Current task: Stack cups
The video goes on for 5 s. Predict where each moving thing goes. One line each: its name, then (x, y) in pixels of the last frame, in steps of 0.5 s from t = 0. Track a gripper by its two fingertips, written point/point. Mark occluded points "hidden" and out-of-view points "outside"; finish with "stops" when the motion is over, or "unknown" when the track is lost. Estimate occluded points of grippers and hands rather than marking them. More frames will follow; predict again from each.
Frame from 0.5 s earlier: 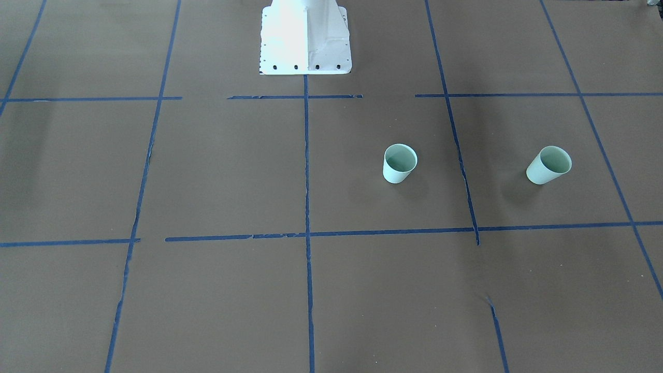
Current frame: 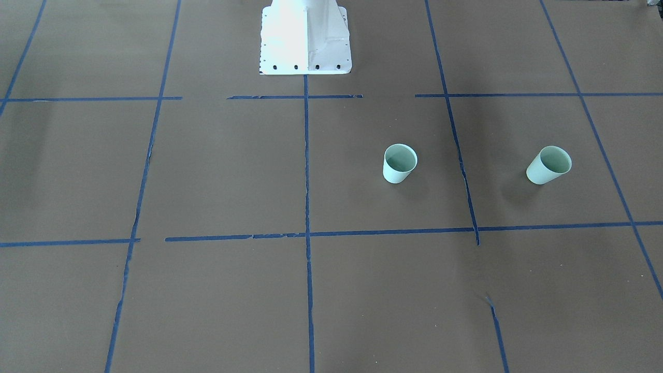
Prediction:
mint green cup: (549, 165) (549, 165) (549, 165) (549, 165) (549, 165) (549, 165) (547, 163) (543, 159) (545, 145) (516, 132) (456, 137)
robot's left gripper: outside outside outside/(658, 141) (626, 152)/(593, 155) (598, 156)/(566, 159) (583, 159)/(552, 160) (569, 164)/(552, 164) (551, 161)/(550, 161) (566, 133)/(565, 133) (531, 133)/(530, 133) (445, 144)/(444, 145)

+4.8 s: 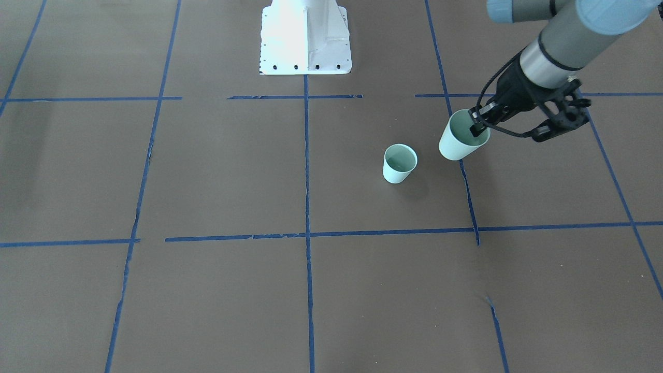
mint green cup: (463, 135) (444, 141) (424, 148) (411, 152) (411, 150) (410, 149) (408, 151) (404, 156) stops
robot's left gripper: (467, 136)/(466, 136) (424, 154)/(423, 155) (420, 152)/(419, 152) (421, 153)/(420, 153) (422, 150)/(421, 151) (420, 147)/(419, 148) (425, 142)/(411, 147) (458, 133)/(424, 142) (548, 149)/(511, 153) outside/(645, 159) outside

